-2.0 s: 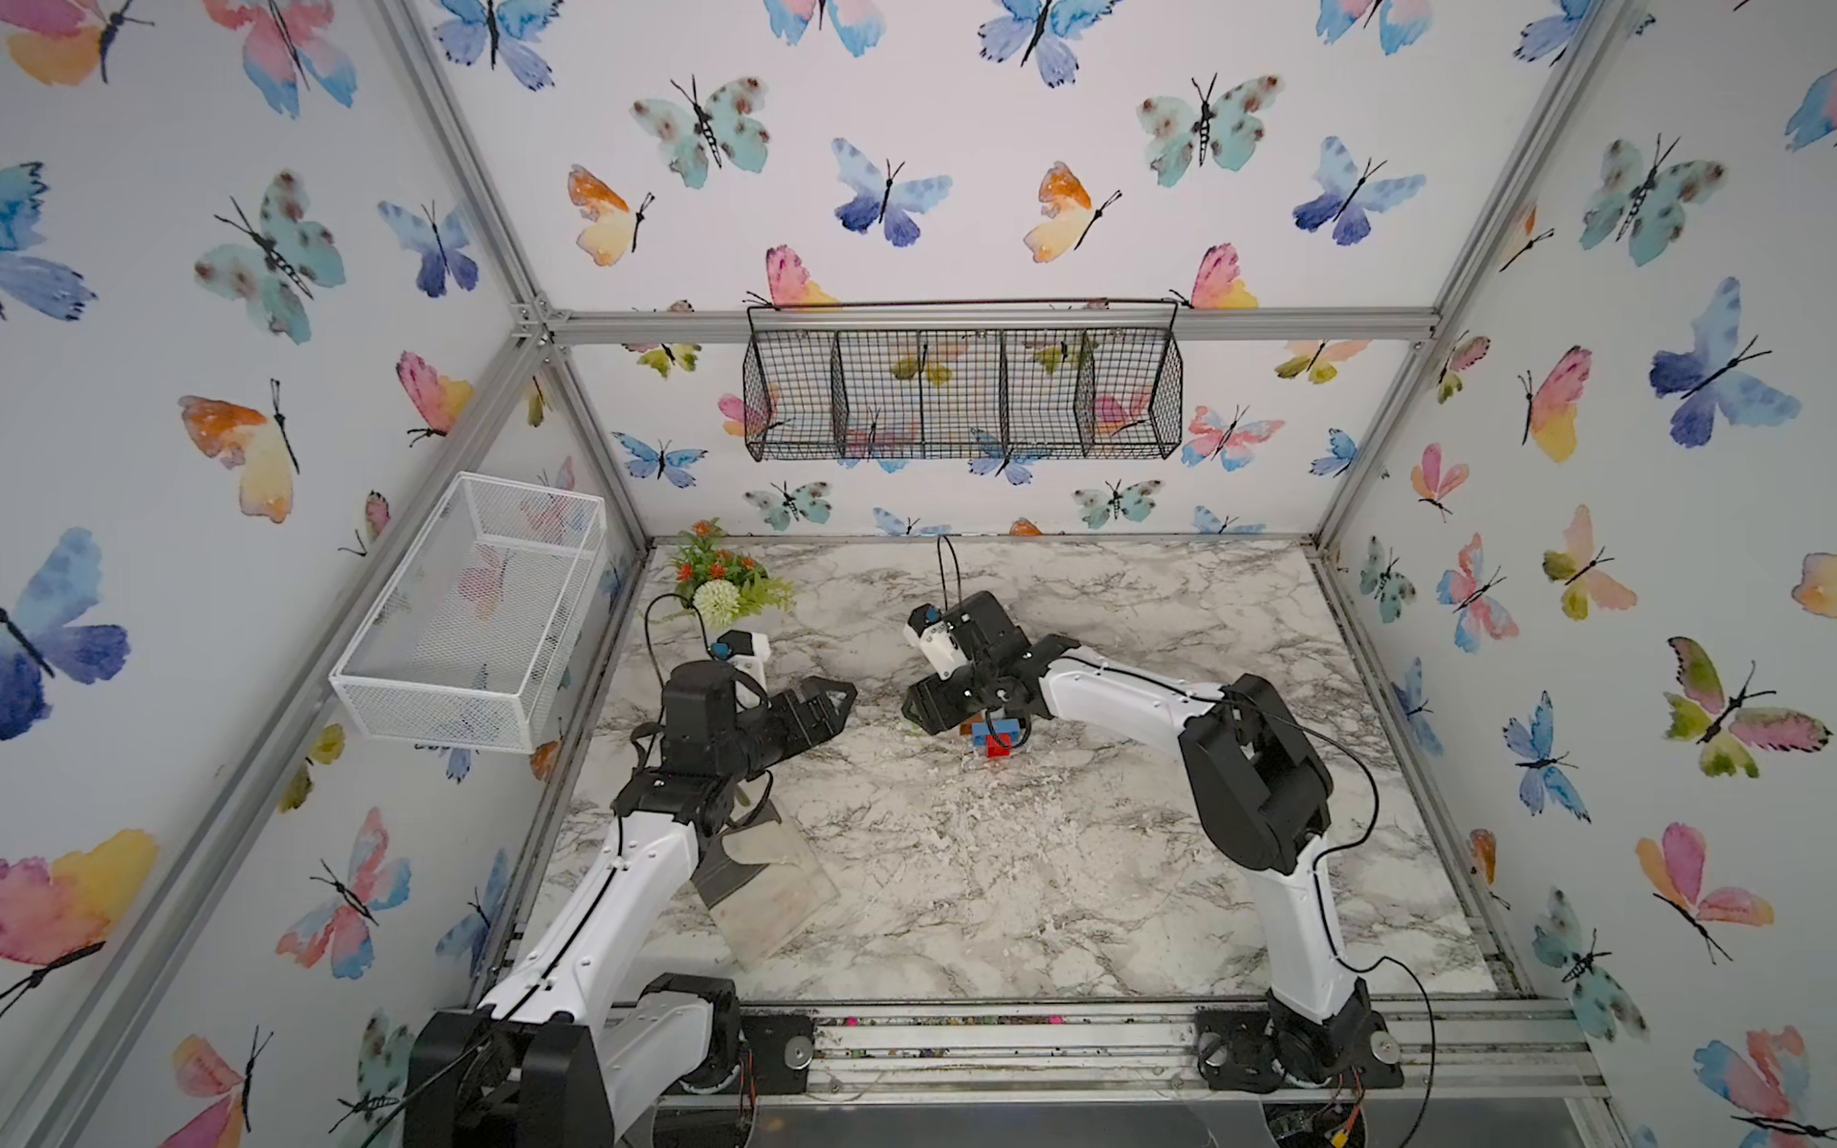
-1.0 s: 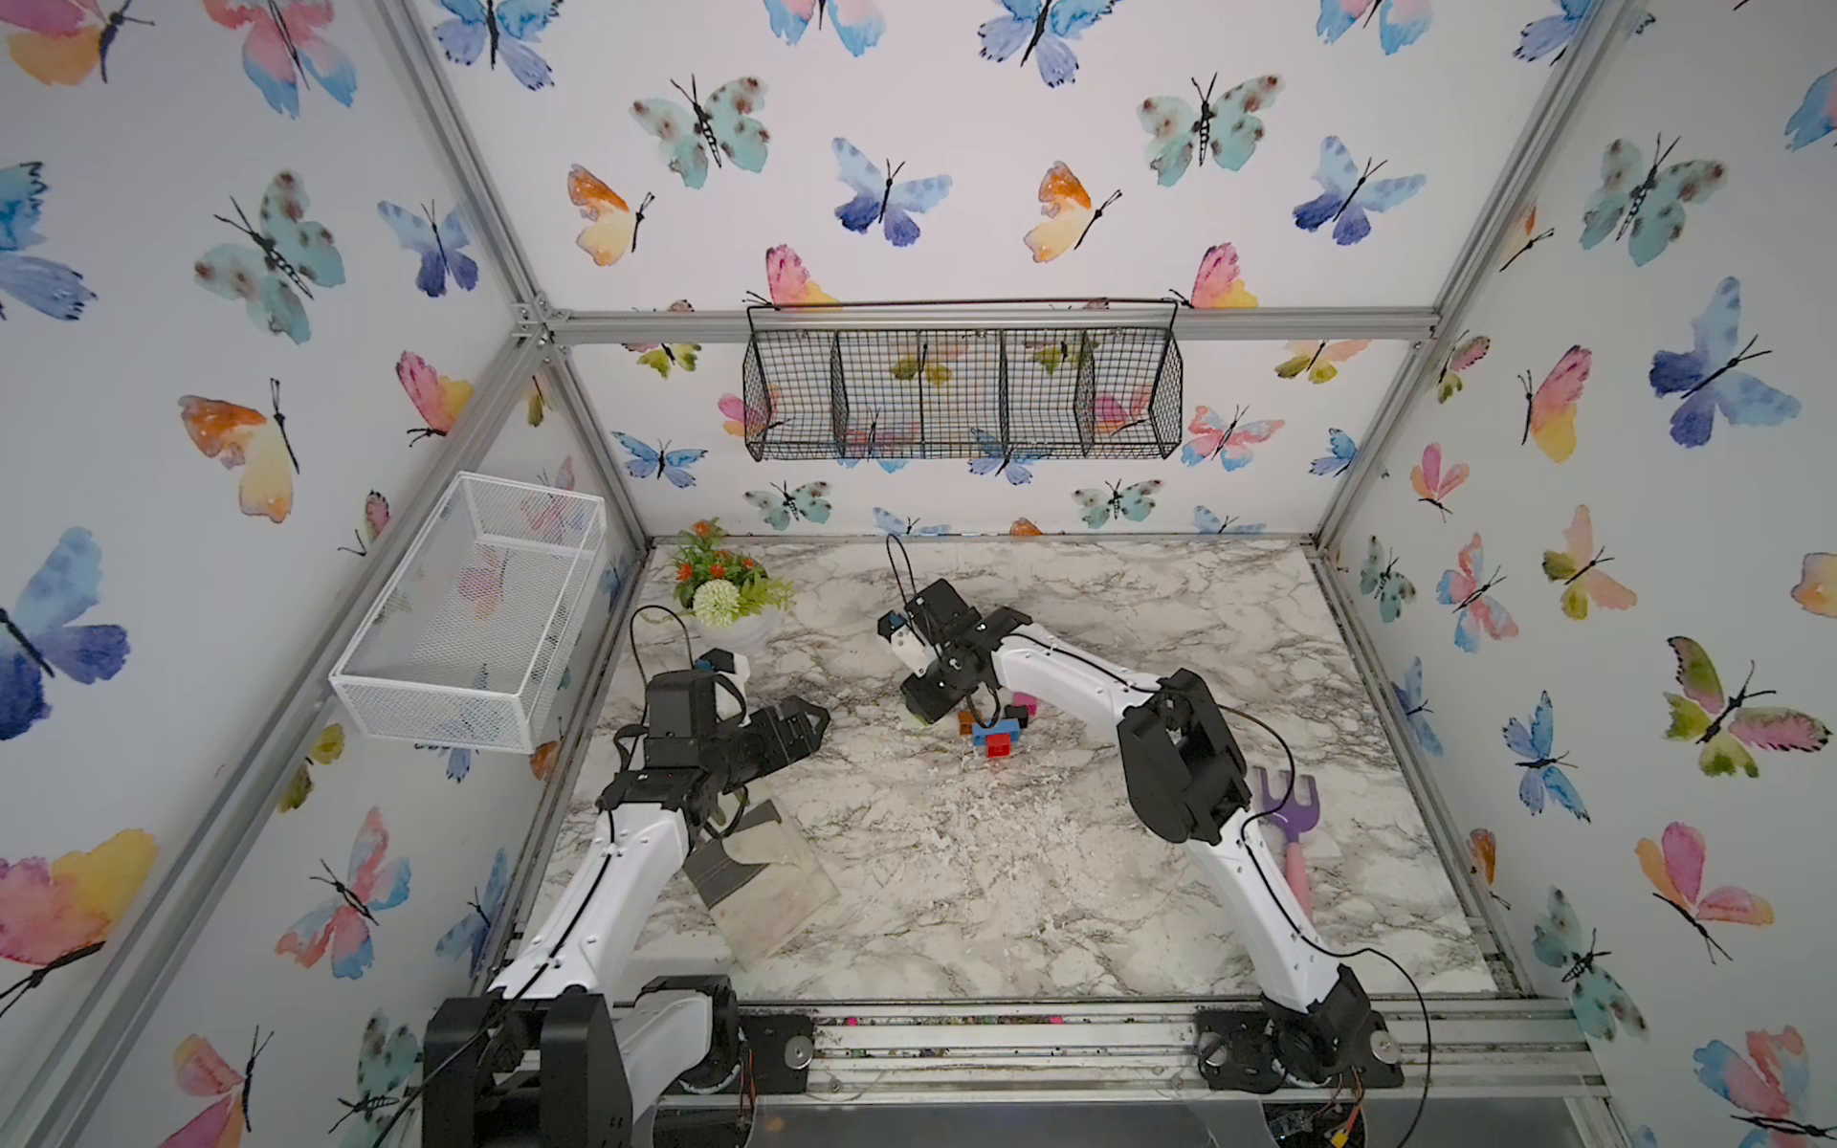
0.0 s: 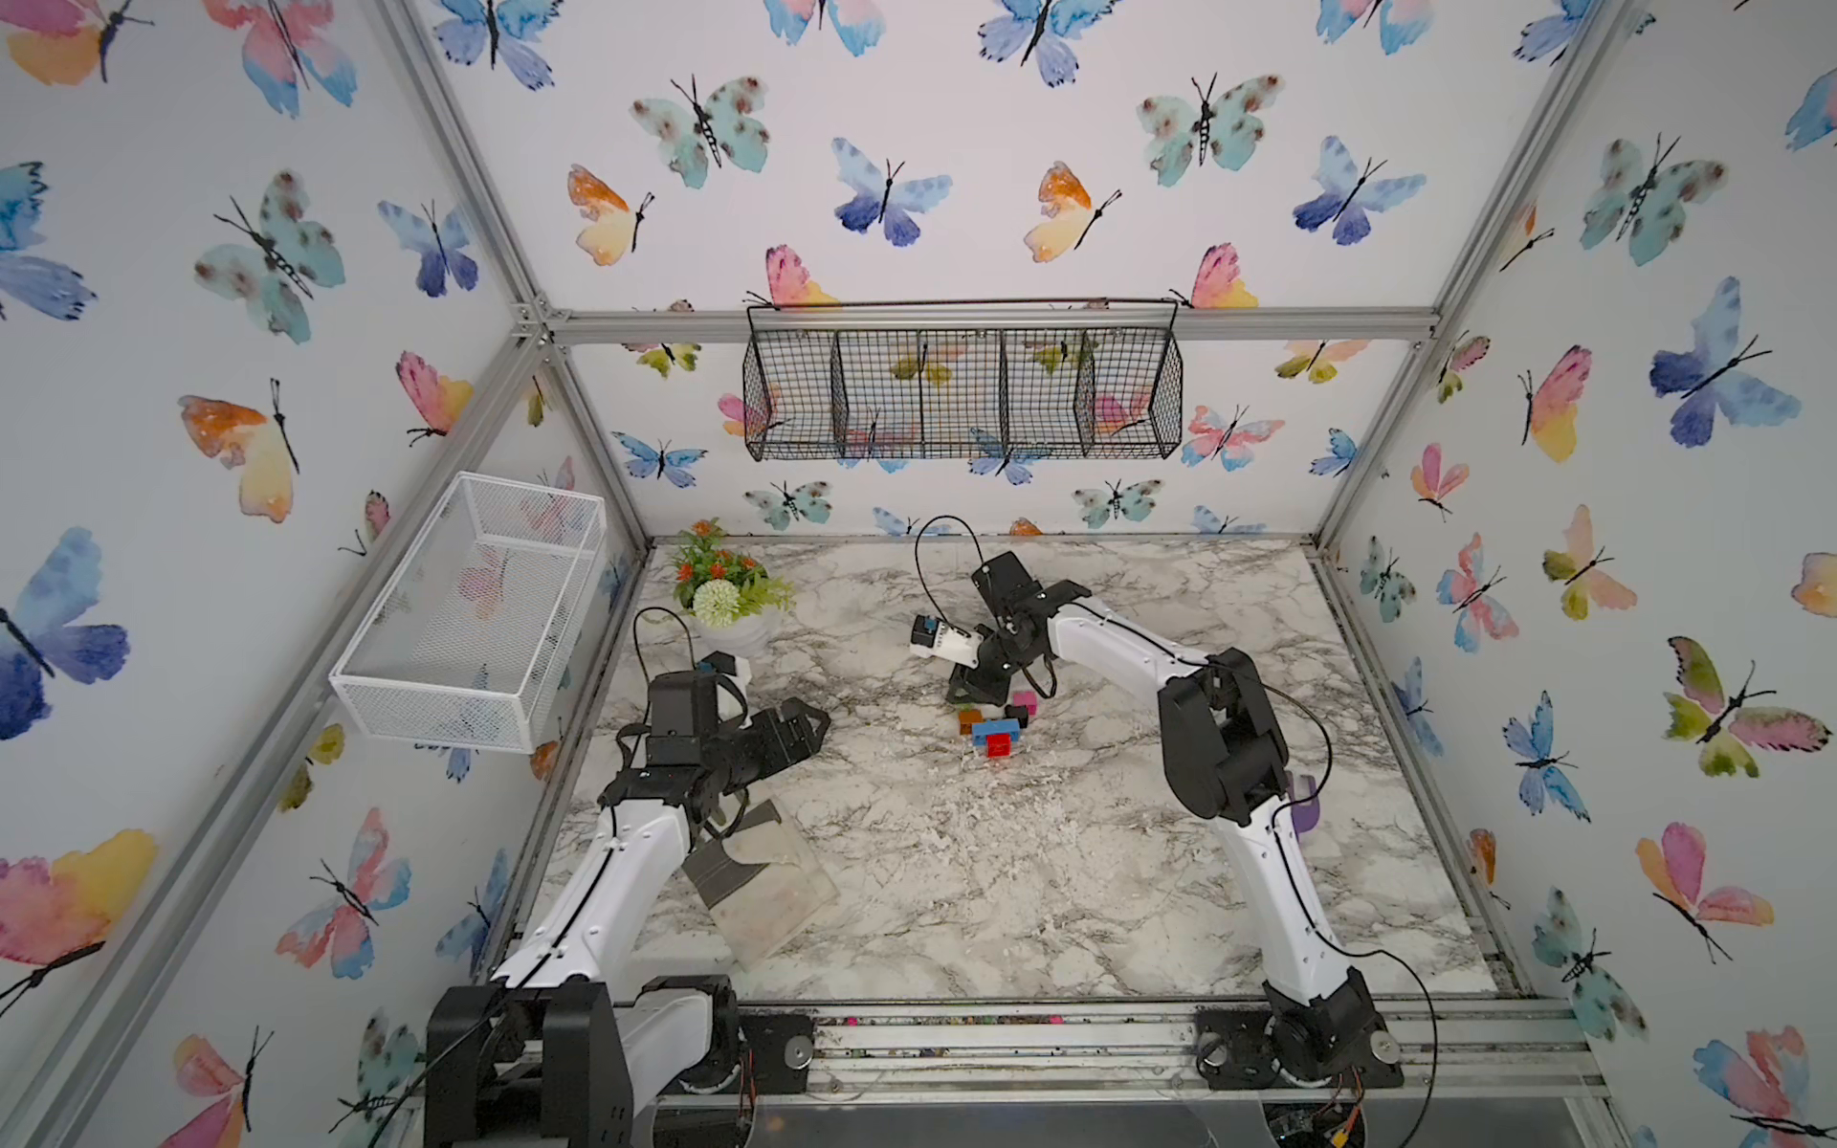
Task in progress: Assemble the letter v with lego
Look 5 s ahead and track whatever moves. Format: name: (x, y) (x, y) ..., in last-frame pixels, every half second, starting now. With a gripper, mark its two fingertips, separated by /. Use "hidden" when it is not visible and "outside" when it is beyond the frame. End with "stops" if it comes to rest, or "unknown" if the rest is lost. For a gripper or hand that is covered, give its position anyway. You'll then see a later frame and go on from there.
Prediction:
robot's left gripper: (774, 745)/(827, 719) (775, 747)/(827, 720) (775, 747)/(827, 721) (778, 747)/(829, 721) (822, 719)/(880, 706) (890, 647)/(943, 675) (907, 659)/(946, 697) (915, 678)/(947, 727) (936, 684)/(958, 742) stops
robot's right gripper: (942, 695)/(945, 681) (940, 697)/(943, 684) (942, 699)/(944, 686) (937, 702)/(942, 676) (978, 659)/(1006, 637) (1026, 776)/(1037, 778) (1014, 750)/(1027, 753) (1011, 734)/(1027, 738) stops

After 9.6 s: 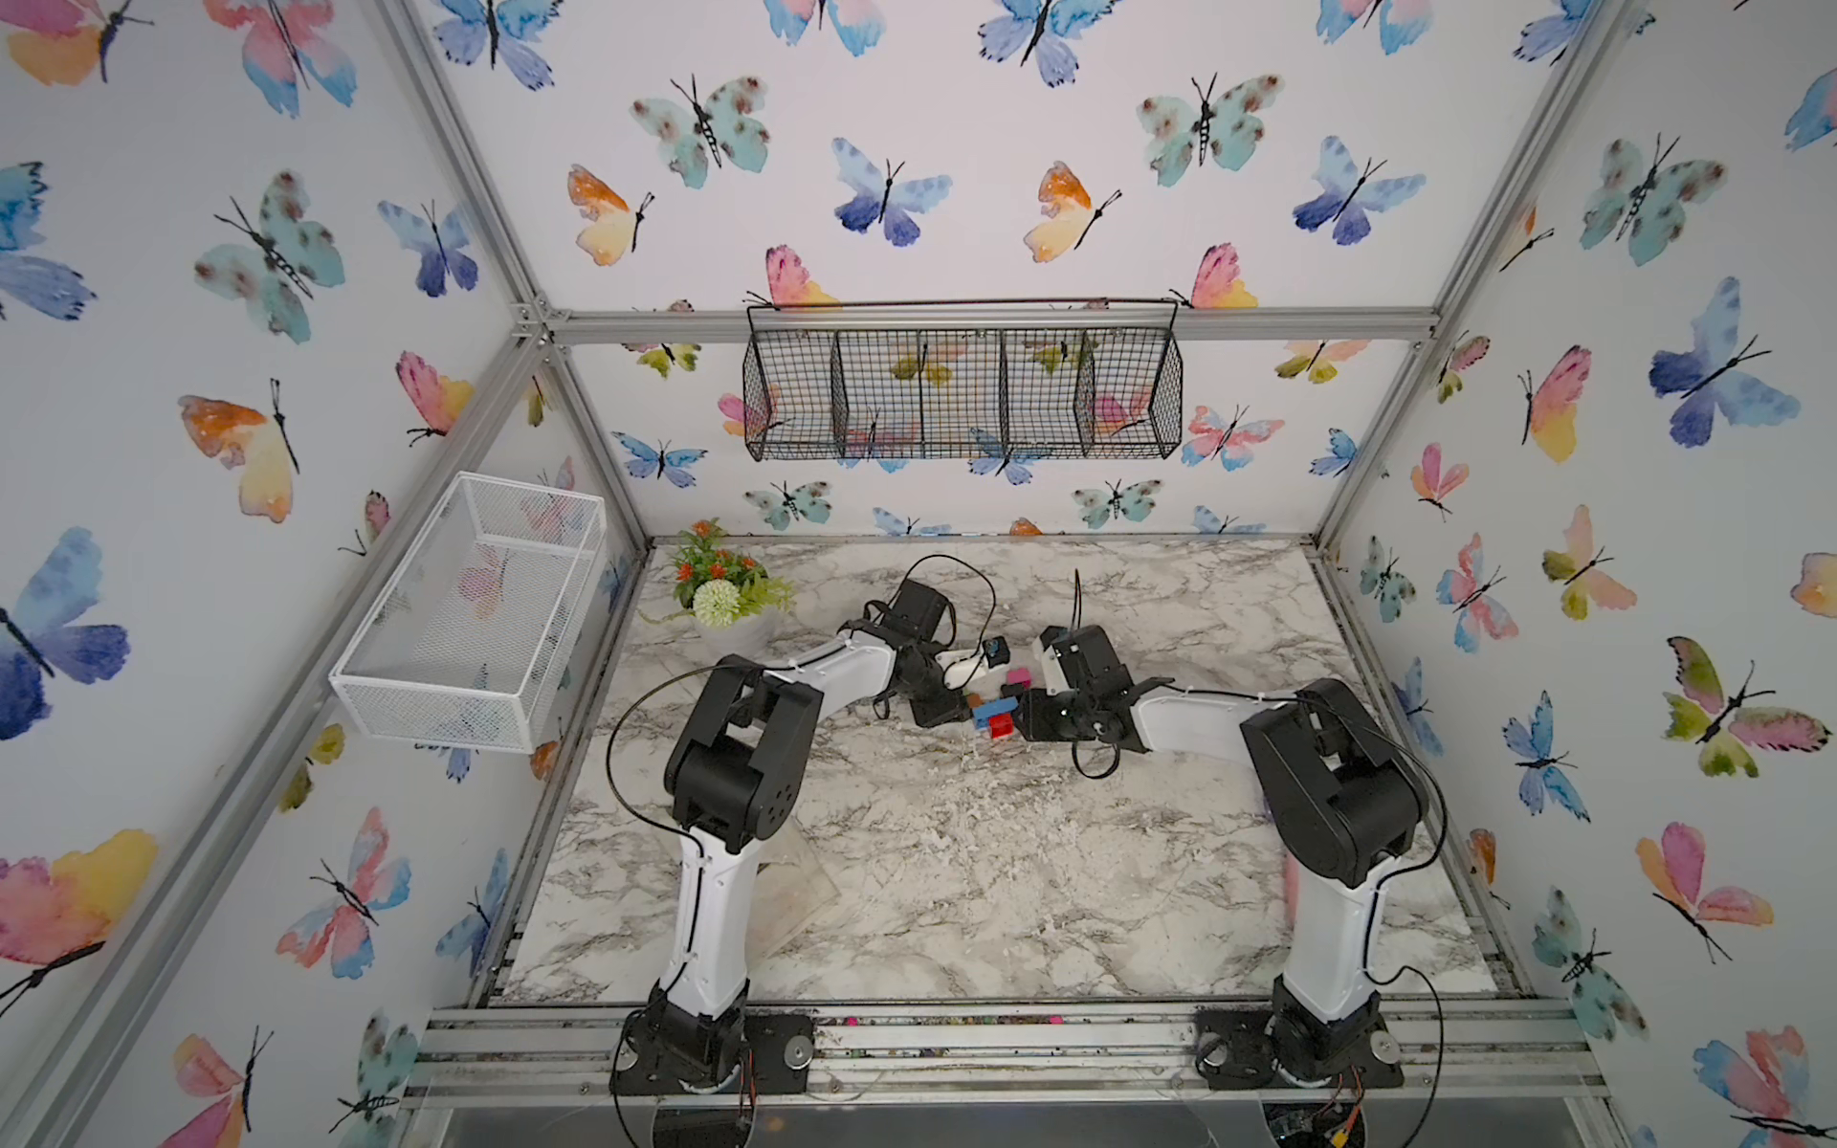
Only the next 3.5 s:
robot's left gripper: (958, 688)/(967, 716) (956, 686)/(967, 717) (946, 677)/(965, 724) (903, 653)/(941, 701) (878, 659)/(933, 677) (728, 725)/(801, 704) (686, 729)/(758, 710) (706, 716)/(779, 711)
robot's right gripper: (1009, 715)/(1026, 716) (1008, 715)/(1025, 715) (1007, 714)/(1024, 714) (993, 711)/(1010, 711) (991, 725)/(1011, 724) (1125, 659)/(1192, 668) (1195, 688)/(1268, 695) (1213, 687)/(1286, 696)

